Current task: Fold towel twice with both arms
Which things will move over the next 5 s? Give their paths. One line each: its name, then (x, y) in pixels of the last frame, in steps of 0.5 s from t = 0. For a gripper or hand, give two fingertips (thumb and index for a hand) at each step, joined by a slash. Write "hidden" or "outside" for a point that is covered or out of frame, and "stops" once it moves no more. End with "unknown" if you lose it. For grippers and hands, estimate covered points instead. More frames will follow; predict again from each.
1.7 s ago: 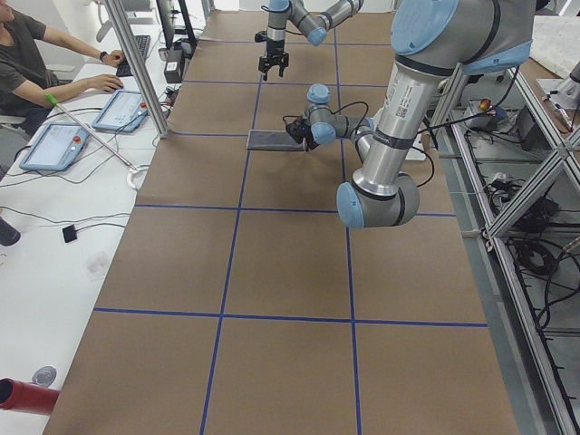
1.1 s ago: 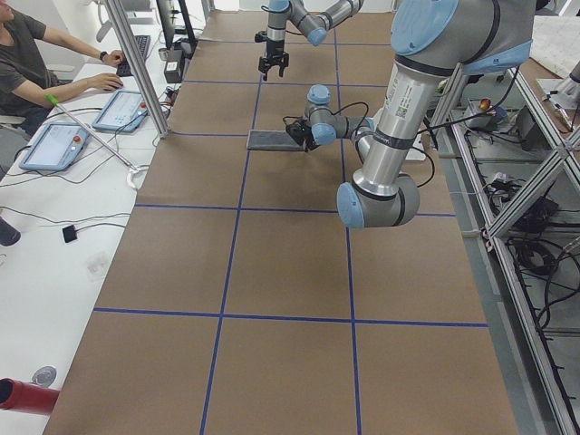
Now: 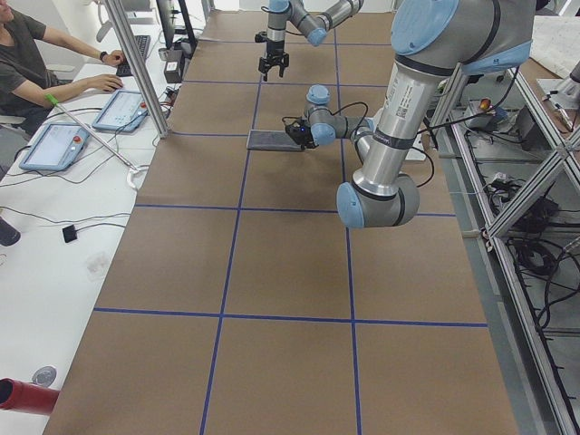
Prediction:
grey towel: (275, 140) (277, 142) (278, 144) (273, 144) (266, 143) (262, 141) stops
hand on the left: (118, 65)/(126, 62) (119, 60)/(128, 56) (121, 54)/(129, 50) (121, 53)/(130, 49) (121, 53)/(130, 49) (121, 53)/(130, 49) (105, 46)/(112, 41) (56, 27)/(56, 16) (45, 18)/(42, 6) (55, 16)/(53, 3) (56, 15)/(53, 3)
robot's left gripper: (302, 149)/(302, 149) (302, 145)/(302, 145) (306, 151)/(306, 150) (286, 138)/(286, 138) (259, 133)/(259, 133) (254, 128)/(254, 128) (254, 122)/(254, 122) (252, 120)/(252, 119) (249, 120)/(249, 120) (245, 125)/(245, 125) (245, 129)/(242, 125)

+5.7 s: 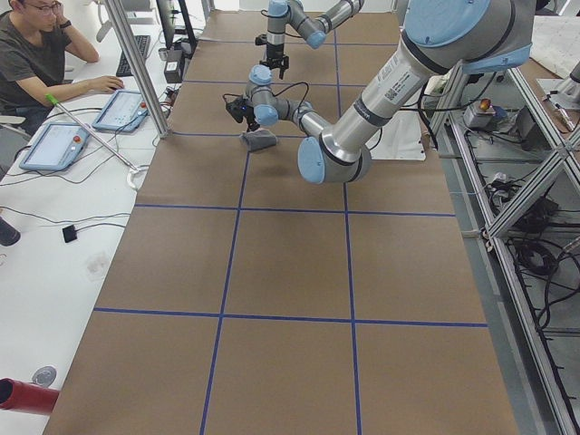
robot's left gripper: (247, 131)/(238, 120) (246, 131)/(236, 120) (249, 142)/(240, 131) (251, 146)/(242, 136) (245, 139)/(235, 128) (245, 139)/(235, 128) (245, 139)/(236, 129) (243, 139)/(234, 128) (240, 134)/(231, 123) (240, 127)/(231, 116) (242, 135)/(232, 123)
robot's right gripper: (266, 85)/(281, 82) (262, 95)/(277, 91) (260, 97)/(276, 94) (260, 98)/(276, 95) (261, 98)/(277, 95) (261, 97)/(277, 94) (261, 96)/(277, 93) (261, 96)/(277, 93) (261, 95)/(277, 92) (262, 101)/(278, 98) (263, 114)/(279, 112)

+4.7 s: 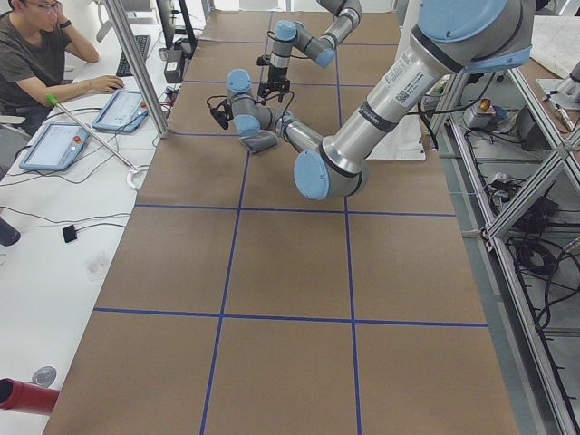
robot's right gripper: (263, 105)/(279, 103) (261, 120)/(277, 119) (261, 129)/(276, 129) (263, 131)/(273, 131) (260, 130)/(272, 130) (259, 129)/(270, 130) (261, 131)/(273, 132) (262, 132)/(273, 132) (262, 132)/(273, 133) (262, 132)/(272, 132) (264, 131)/(268, 132)

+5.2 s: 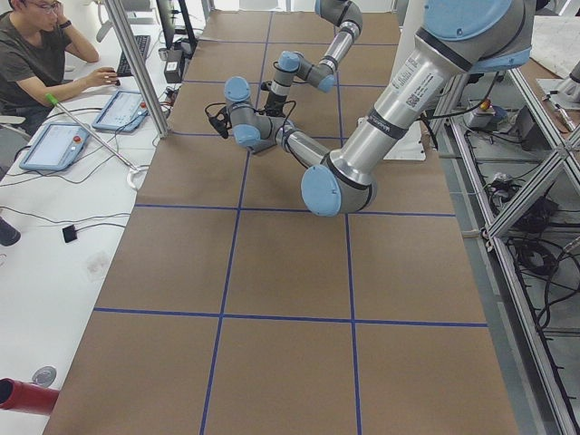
robot's left gripper: (243, 138)/(232, 126) (243, 138)/(232, 126) (244, 138)/(233, 126) (244, 138)/(233, 126) (243, 139)/(232, 126) (243, 138)/(232, 126) (243, 139)/(232, 126) (250, 140)/(240, 129) (253, 137)/(253, 137) stops
robot's right gripper: (266, 132)/(266, 132) (263, 129)/(263, 129) (261, 127)/(261, 127) (257, 124)/(257, 124) (251, 126)/(251, 126) (246, 126)/(246, 126) (236, 122)/(246, 123) (230, 116)/(248, 118) (225, 106)/(243, 108) stops

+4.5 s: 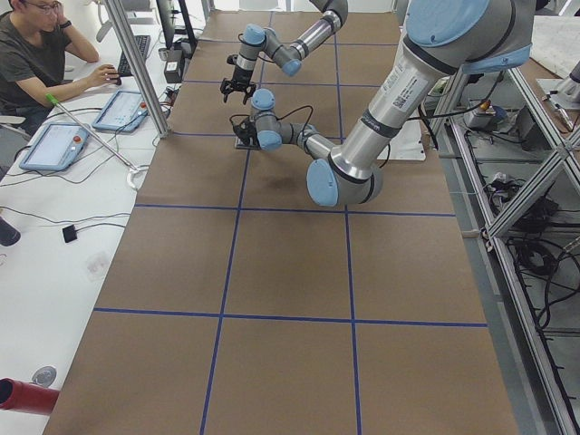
robot's left gripper: (254, 143)/(254, 143) (254, 140)/(254, 140) (252, 132)/(252, 132) (257, 137)/(257, 137) (257, 138)/(257, 138) (255, 129)/(255, 129) (254, 125)/(254, 125) (242, 121)/(235, 113) (233, 153)/(225, 132) (220, 215)/(223, 191) (217, 266)/(226, 240)
robot's right gripper: (225, 103)/(243, 105) (225, 102)/(243, 104) (225, 99)/(243, 101) (225, 96)/(243, 99) (225, 96)/(243, 98) (224, 95)/(242, 97) (224, 93)/(242, 95) (225, 79)/(242, 80) (235, 61)/(248, 59) (250, 42)/(255, 36) (268, 27)/(270, 20)

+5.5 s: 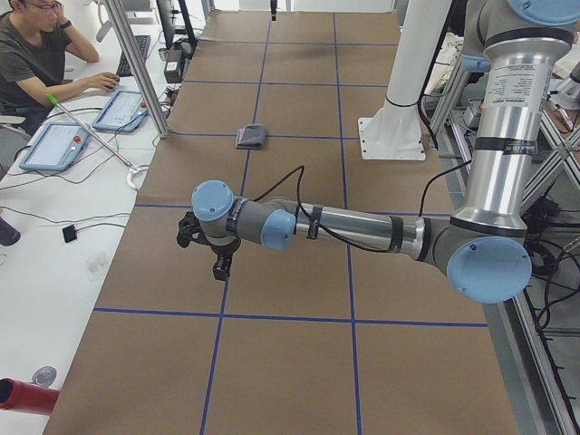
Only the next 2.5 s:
hand on the left: (57, 14)/(54, 2) (57, 14)/(54, 2) (57, 14)/(54, 2) (57, 14)/(54, 3) (51, 16)/(48, 4) (44, 18)/(42, 6)
robot's left gripper: (225, 273)/(234, 244) (242, 282)/(250, 252) (242, 284)/(250, 254) (238, 281)/(244, 251) stops

